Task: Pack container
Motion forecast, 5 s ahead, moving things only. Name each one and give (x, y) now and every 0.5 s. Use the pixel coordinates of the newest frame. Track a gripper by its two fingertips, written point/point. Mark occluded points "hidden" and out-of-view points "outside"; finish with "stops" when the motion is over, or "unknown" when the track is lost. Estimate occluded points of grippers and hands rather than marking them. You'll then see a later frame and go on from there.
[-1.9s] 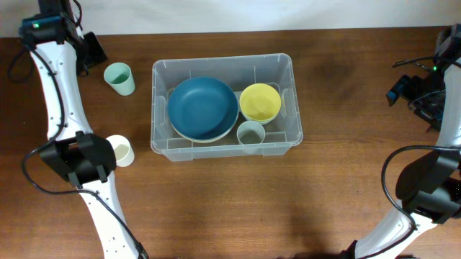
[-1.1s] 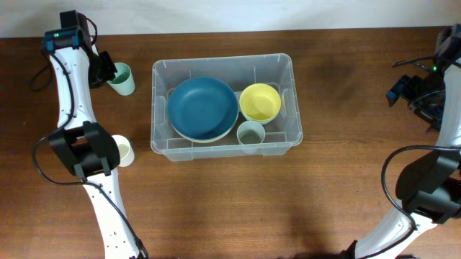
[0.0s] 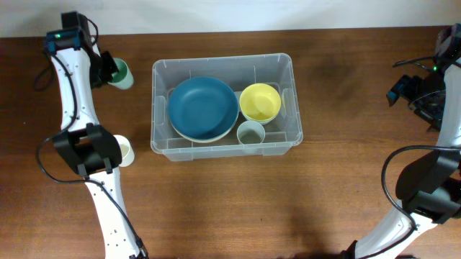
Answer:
mint green cup: (119, 73) (172, 60) (226, 51) (242, 86) (251, 119) (252, 128) (251, 132) stops
robot's left gripper: (108, 78)/(108, 78) (124, 36)/(124, 36) (220, 55)/(220, 55) (240, 102)/(241, 102) (241, 119)/(241, 119) (241, 124)/(242, 124) (223, 109)/(251, 118) (152, 72)/(194, 73) (60, 155)/(97, 121) (79, 174)/(105, 141) (90, 172)/(112, 142)

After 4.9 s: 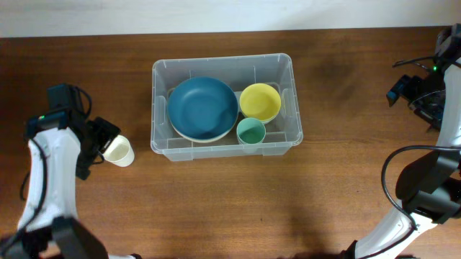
cream cup: (117, 150) (117, 150) (114, 151) (102, 99) (212, 89) (250, 119) (250, 127) stops
robot's left gripper: (87, 169)/(110, 138) (84, 179)/(104, 147) (101, 167)/(103, 164) (91, 110)/(91, 109) (221, 96)/(222, 96) (238, 118)/(238, 118) (217, 114)/(251, 120) (198, 121)/(234, 129) (207, 111)/(241, 124) (207, 89)/(239, 113) (139, 144)/(178, 157)

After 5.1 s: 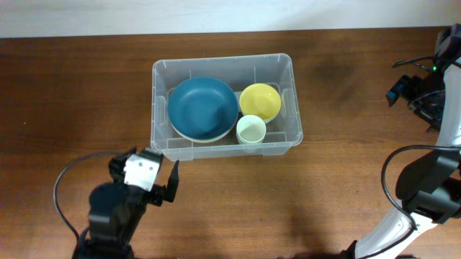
robot's left gripper: (137, 148)/(176, 161) (121, 157)/(166, 166) (124, 156)/(167, 164) (124, 162)/(164, 166) stops
robot's right gripper: (394, 106)/(427, 128) (394, 106)/(427, 128) (394, 106)/(427, 128) (394, 106)/(427, 128) (394, 106)/(427, 128) (394, 106)/(427, 128) (407, 90)/(444, 118) (415, 113)/(456, 142) (347, 135)/(389, 135) (339, 150)/(383, 146) (327, 152)/(366, 148)

